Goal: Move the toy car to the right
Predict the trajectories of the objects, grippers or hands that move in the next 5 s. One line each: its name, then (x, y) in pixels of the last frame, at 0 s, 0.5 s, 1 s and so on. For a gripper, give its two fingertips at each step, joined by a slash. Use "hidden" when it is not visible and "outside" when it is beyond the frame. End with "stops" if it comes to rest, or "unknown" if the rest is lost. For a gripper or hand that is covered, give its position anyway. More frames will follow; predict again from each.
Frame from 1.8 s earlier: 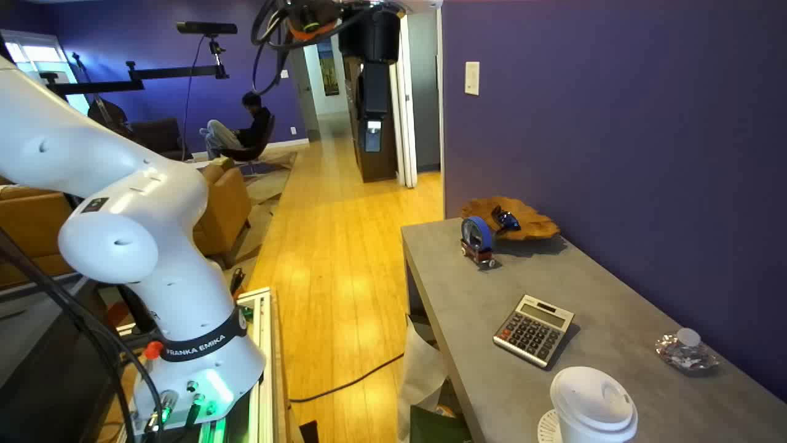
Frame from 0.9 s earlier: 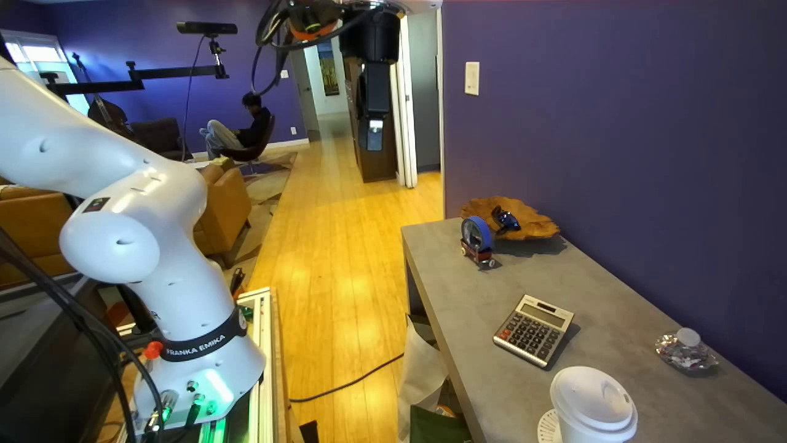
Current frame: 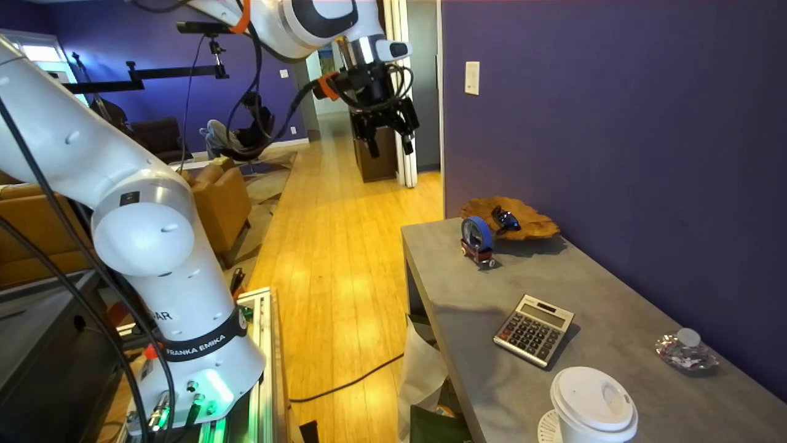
gripper: (410, 153)/(379, 157) (431, 189)/(397, 193) (434, 192)/(400, 198) (444, 205)/(410, 215) (444, 228)/(413, 239) (458, 235)/(428, 247) (463, 237)/(433, 248) (468, 246)/(437, 257) (476, 247)/(446, 259) (478, 250)/(458, 259) (479, 251)/(464, 258)

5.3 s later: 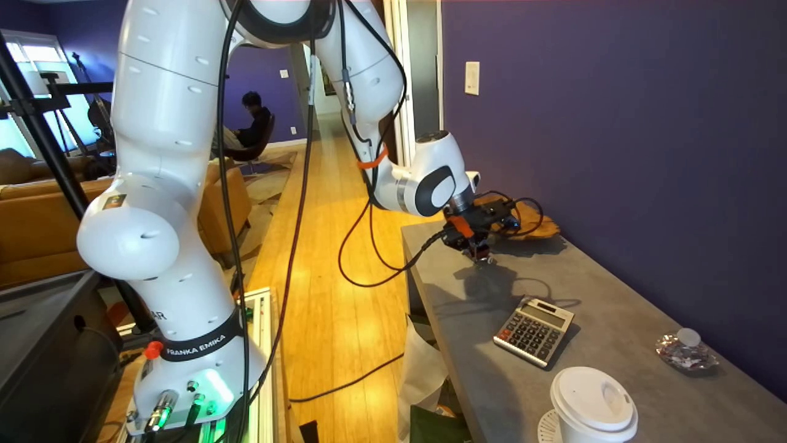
red toy car with blue tape roll: (478, 241) (480, 240) (480, 241) (482, 241) (489, 243) (501, 243) (525, 242) (546, 235) (550, 233) (557, 241) (599, 263)
gripper: (477, 252)/(472, 255) (475, 254)/(474, 254) (475, 254)/(474, 255) (476, 254)/(474, 254) (481, 256)/(480, 257) (495, 260)/(493, 261) (523, 260)/(521, 261) (545, 252)/(543, 252) (547, 251)/(545, 251) (553, 259)/(551, 260) (590, 283)/(587, 283)

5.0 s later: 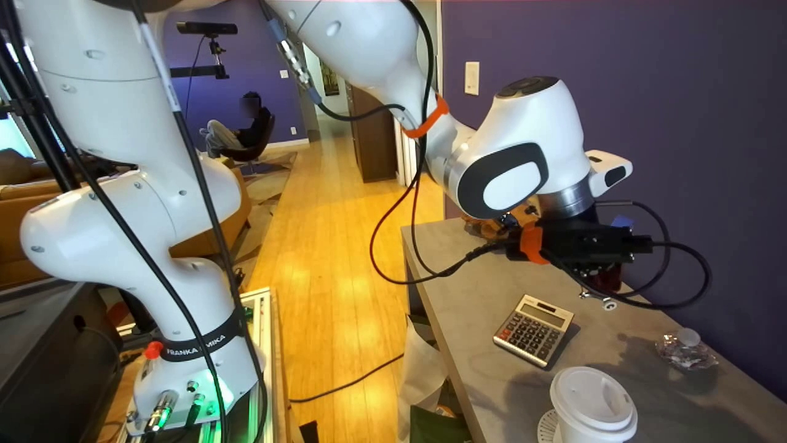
red toy car with blue tape roll: (599, 263) (668, 300) (715, 356) (759, 412) hidden hidden hidden hidden hidden hidden hidden
gripper: (590, 283)/(587, 283) (646, 312)/(642, 311) (699, 348)/(695, 347) (729, 407)/(724, 405) outside outside outside outside outside outside outside

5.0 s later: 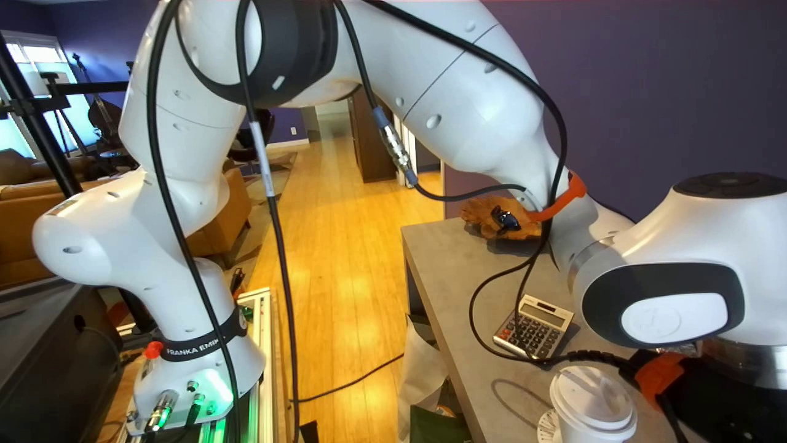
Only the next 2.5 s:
gripper: outside outside (772, 422)/(692, 373) (694, 292)/(628, 262) (575, 232)/(527, 227) (580, 238)/(531, 231)

